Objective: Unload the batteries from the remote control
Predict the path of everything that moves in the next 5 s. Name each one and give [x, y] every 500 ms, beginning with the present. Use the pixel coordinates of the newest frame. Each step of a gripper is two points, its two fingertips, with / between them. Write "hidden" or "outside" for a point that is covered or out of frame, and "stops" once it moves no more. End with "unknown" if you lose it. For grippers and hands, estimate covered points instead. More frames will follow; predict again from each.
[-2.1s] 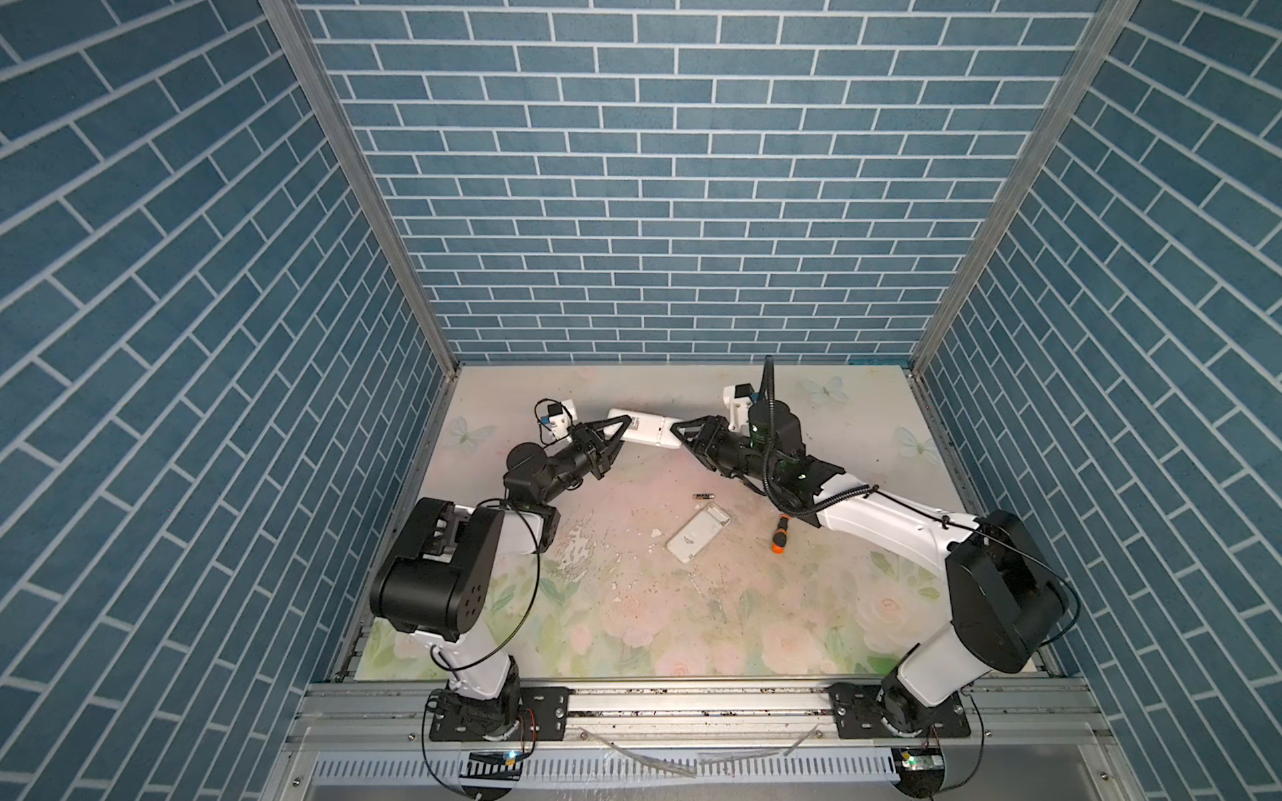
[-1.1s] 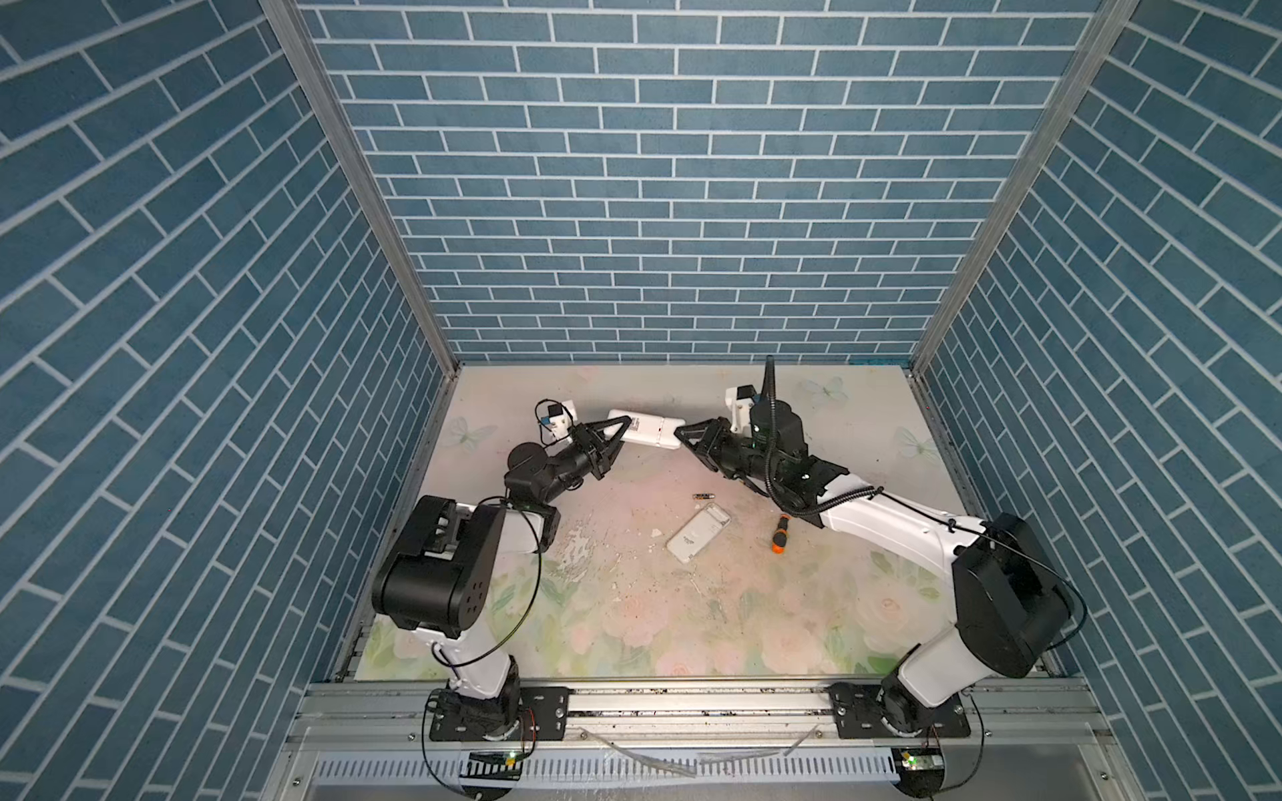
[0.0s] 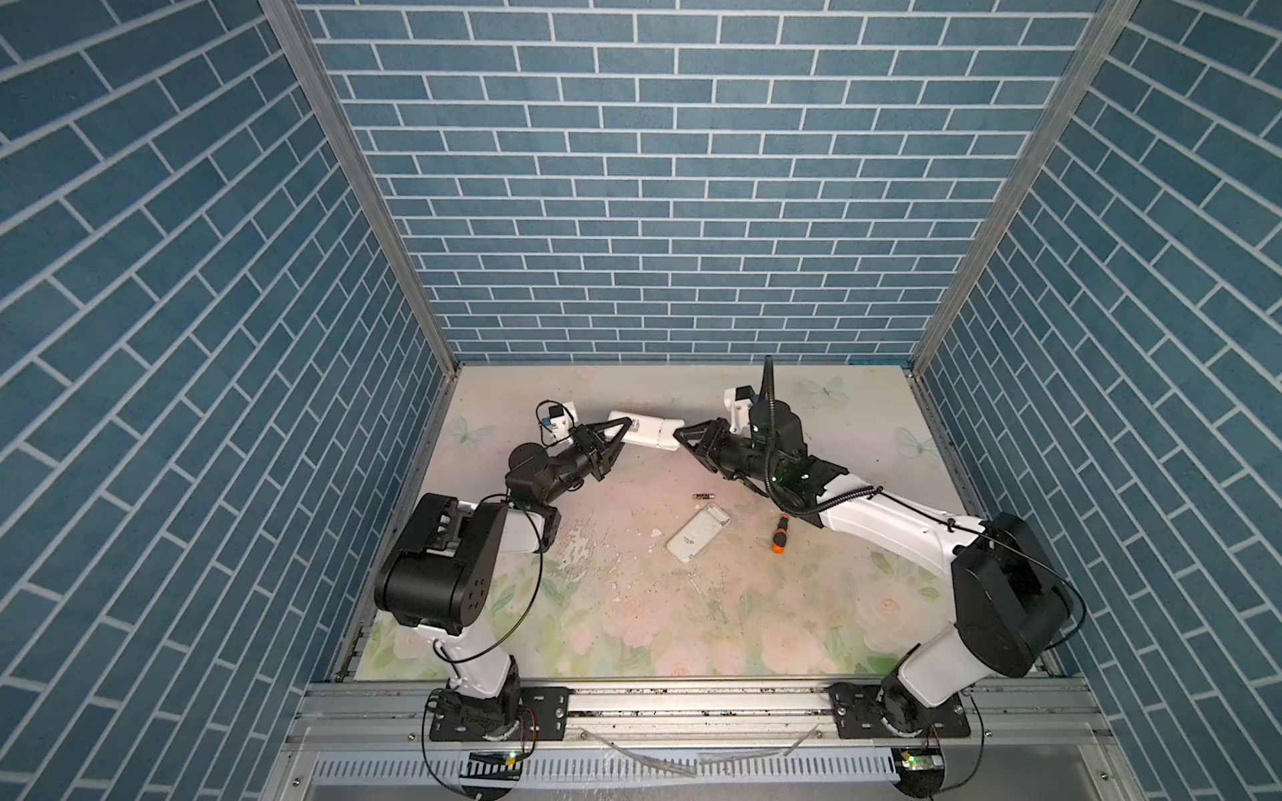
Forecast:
white remote control: [645, 431] [645, 431] [645, 432] [646, 434] [647, 435] [644, 445] [633, 474] [617, 510] [606, 534] [603, 549] [599, 553]
small white battery cover: [671, 435] [671, 435] [671, 432] [670, 428] [666, 421] [661, 415] hidden hidden hidden hidden [773, 465]
robot's left gripper: [631, 425]/[630, 421] [631, 425]/[630, 421] [631, 426]/[630, 421] [632, 428]/[631, 423] [633, 428]/[633, 424] [633, 438]/[633, 434] [621, 472]/[623, 468] [603, 506]/[607, 502] [595, 530]/[599, 526] [592, 542]/[596, 538] [589, 549]/[594, 544]
robot's right gripper: [674, 433]/[678, 438] [674, 435]/[677, 439] [672, 434]/[676, 438] [669, 429]/[670, 431] [661, 424]/[661, 424] [674, 421]/[674, 421] [753, 434]/[754, 434] [766, 466]/[767, 466] [765, 462]/[765, 462] [762, 461]/[770, 463] [742, 444]/[758, 447]

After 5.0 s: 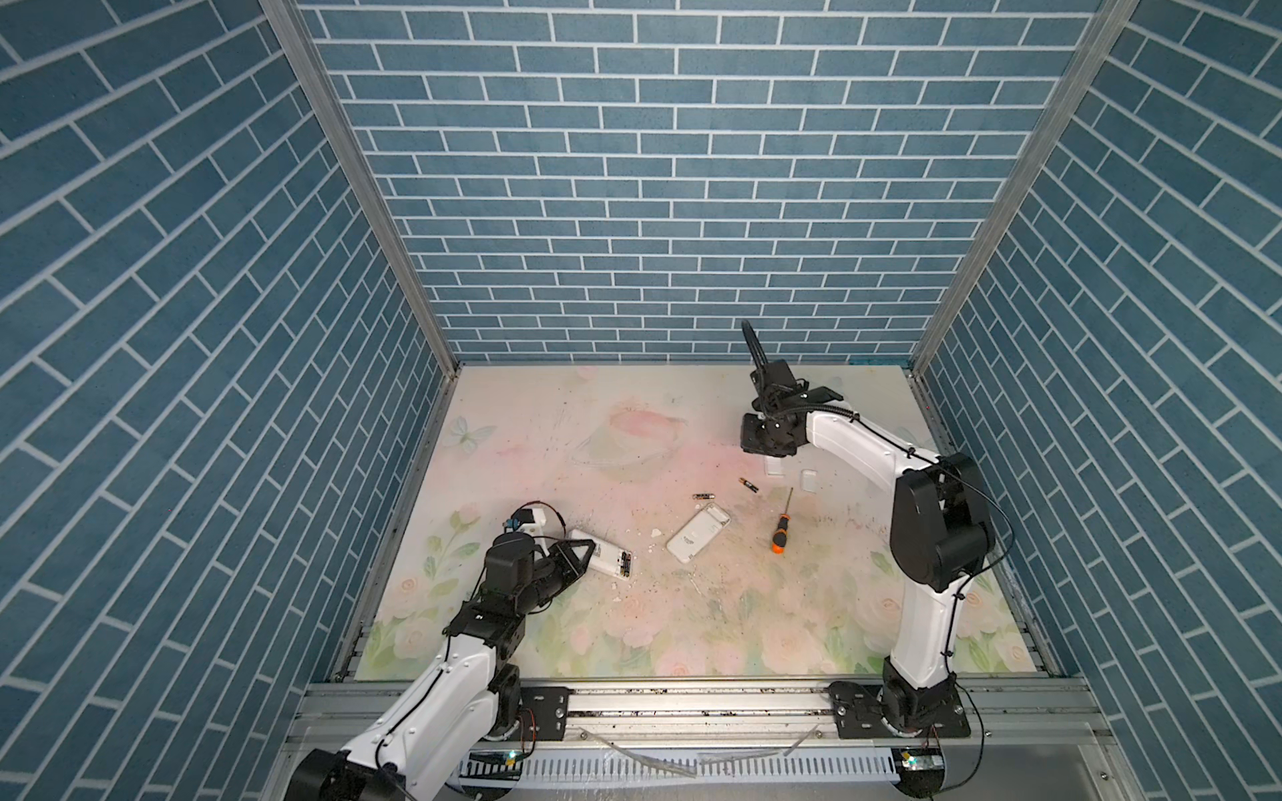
white remote control: [599, 553] [599, 565] [601, 568] [603, 572] stops
robot's left gripper: [589, 549]/[594, 544] [580, 571]/[592, 560] [569, 572]/[585, 559] [559, 592]/[576, 577] [564, 589]/[583, 576] [566, 572]/[586, 561] [567, 563]/[591, 552] [561, 574]/[592, 563] [563, 574]/[594, 564] [571, 581]/[604, 575] [577, 553]/[609, 549]
robot's right gripper: [743, 445]/[759, 447] [700, 427]/[718, 427] [691, 447]/[708, 447] [684, 460]/[699, 460] [664, 552]/[664, 552] [634, 589]/[634, 589] [630, 598]/[630, 598] [627, 583]/[627, 583] [623, 569]/[624, 569] [634, 543]/[642, 543] [733, 520]/[755, 523]

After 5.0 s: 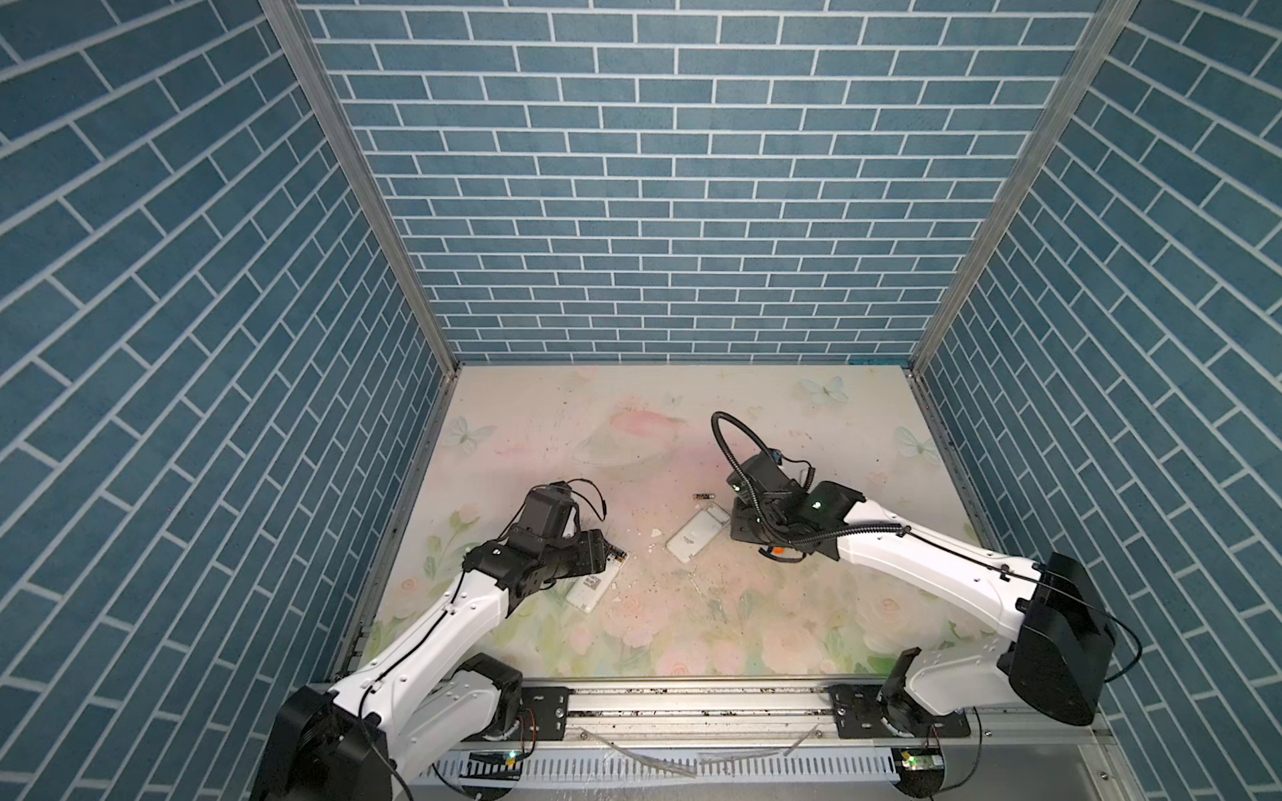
orange and black screwdriver: [781, 525] [781, 525] hidden hidden [747, 519] [702, 516] [673, 505] [664, 507] [659, 506] [659, 503] [667, 499]
robot's left gripper: [577, 553]/[609, 549] [579, 545]/[611, 540] [578, 546]/[610, 541] [577, 547]/[610, 542] [598, 527]/[628, 521] [619, 515]/[642, 506] [636, 515]/[657, 504] [651, 506]/[665, 498] [660, 501]/[666, 497] [662, 498]/[667, 496] [670, 485]/[674, 483]
robot's right gripper: [732, 520]/[754, 523] [777, 532]/[803, 539] [769, 539]/[790, 544] [773, 540]/[785, 543] [758, 539]/[770, 540] [703, 547]/[714, 545] [676, 536]/[687, 531] [669, 540]/[680, 535] [660, 536]/[670, 530] [660, 533]/[671, 528] [671, 519]/[689, 513]

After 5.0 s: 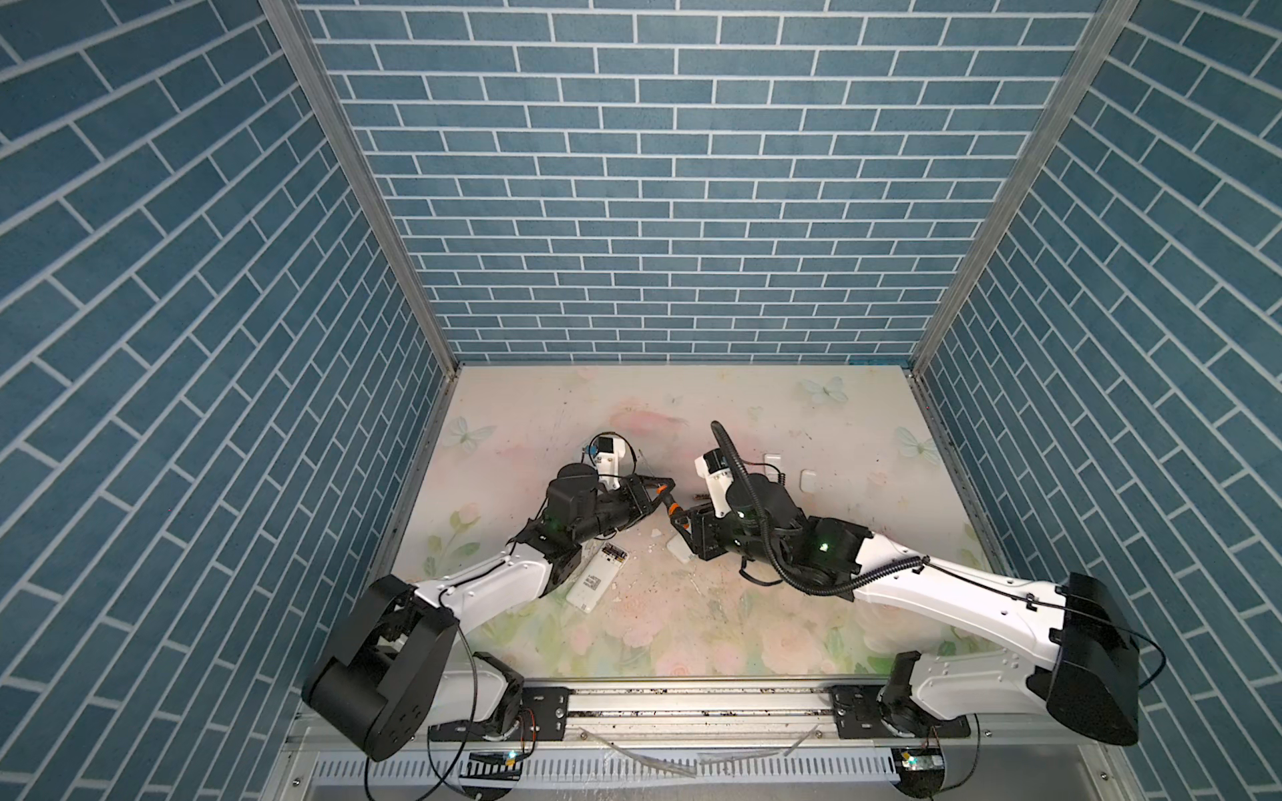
orange and black screwdriver: [667, 499] [671, 482] [669, 467] [669, 469] [669, 469] [669, 469] [682, 472] [704, 475] [708, 496] stops
robot's left gripper: [670, 485]/[674, 483] [675, 469]/[677, 466] [675, 456]/[676, 453] [674, 458]/[676, 455] [674, 459]/[676, 456] [673, 459]/[675, 456] [651, 471]/[664, 460] [587, 522]/[622, 508] [550, 584]/[599, 570] [560, 586]/[609, 589] [574, 591]/[614, 598]
robot's right gripper: [671, 519]/[689, 513] [690, 505]/[708, 507] [677, 489]/[689, 493] [683, 475]/[692, 480] [674, 473]/[681, 477] [671, 474]/[676, 476] [680, 478]/[686, 481] [706, 476]/[715, 479] [711, 502]/[721, 504] stops

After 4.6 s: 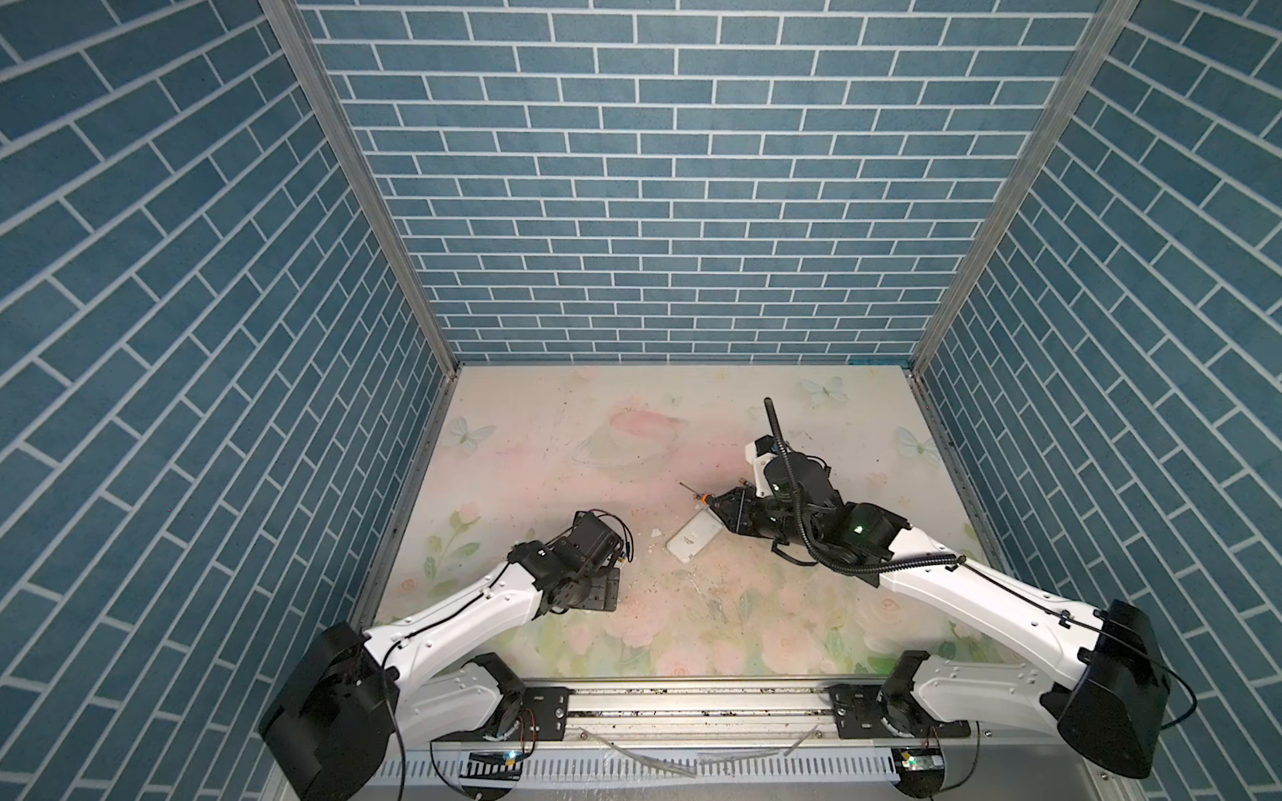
white remote control: [597, 577] hidden hidden hidden hidden [641, 565] [629, 571] [623, 573] stops
orange and black screwdriver: [711, 501] [712, 499] [713, 499] [715, 503] [725, 525] [722, 556] [713, 567] [703, 565] [695, 572] [690, 577] [685, 579]
robot's left gripper: [563, 586]/[610, 590] [578, 590]/[615, 597] [589, 586]/[615, 592] [608, 583]/[634, 591] [639, 593]/[663, 607] [634, 602]/[659, 615] [620, 608]/[646, 619] [611, 609]/[646, 622] [604, 612]/[636, 622] stops
robot's right gripper: [713, 503]/[723, 505] [714, 500]/[723, 501] [713, 499]/[723, 501] [715, 503]/[726, 505] [725, 526]/[736, 529] [720, 559]/[731, 560] [710, 568]/[721, 569] [699, 567]/[710, 568] [692, 578]/[703, 579] [688, 581]/[699, 582] [682, 582]/[693, 583]

